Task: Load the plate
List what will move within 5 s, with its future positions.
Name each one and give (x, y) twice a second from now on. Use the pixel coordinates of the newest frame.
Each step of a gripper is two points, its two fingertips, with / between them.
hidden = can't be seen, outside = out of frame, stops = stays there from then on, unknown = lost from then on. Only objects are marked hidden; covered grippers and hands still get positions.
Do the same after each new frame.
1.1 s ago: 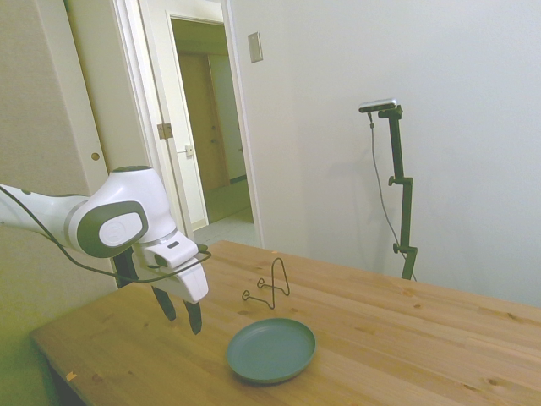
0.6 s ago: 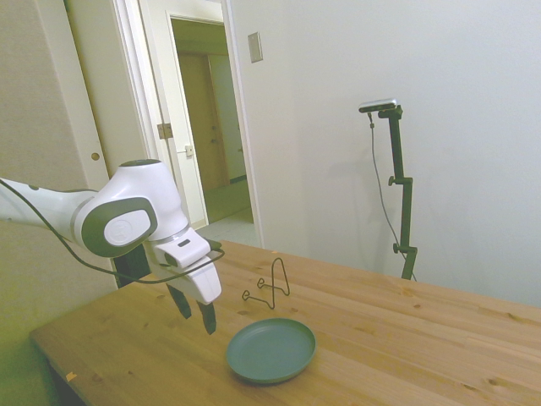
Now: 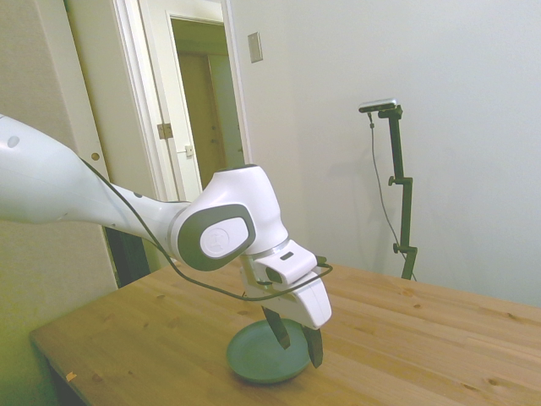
teal plate: (270, 351) (270, 351) (270, 351) (270, 351) (270, 351) (269, 350) (266, 350) (263, 341) (260, 332) (253, 297) (246, 262)
gripper: (302, 360)/(276, 343) (312, 368)/(285, 346) (316, 381)/(287, 354) (306, 379)/(280, 351) (304, 378)/(278, 350) (299, 379)/(280, 358) (294, 377)/(286, 367) (291, 367)/(291, 367) (288, 341)/(288, 341) (261, 290)/(261, 290) (243, 240)/(243, 240)

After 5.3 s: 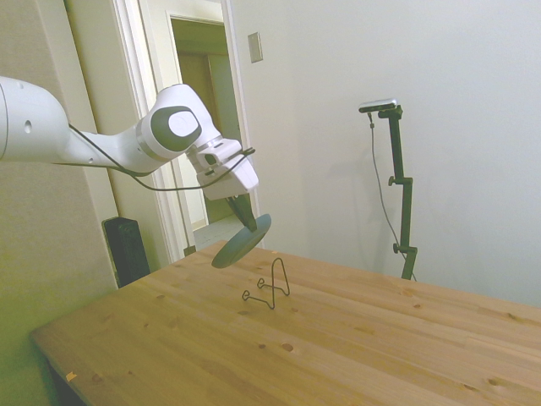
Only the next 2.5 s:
teal plate: (242, 241) (252, 249) (259, 256) (261, 262) (263, 267) (265, 268)
gripper: (253, 227)/(253, 227) (259, 223)/(259, 223) (262, 241)/(262, 241) (262, 246)/(262, 246) stops

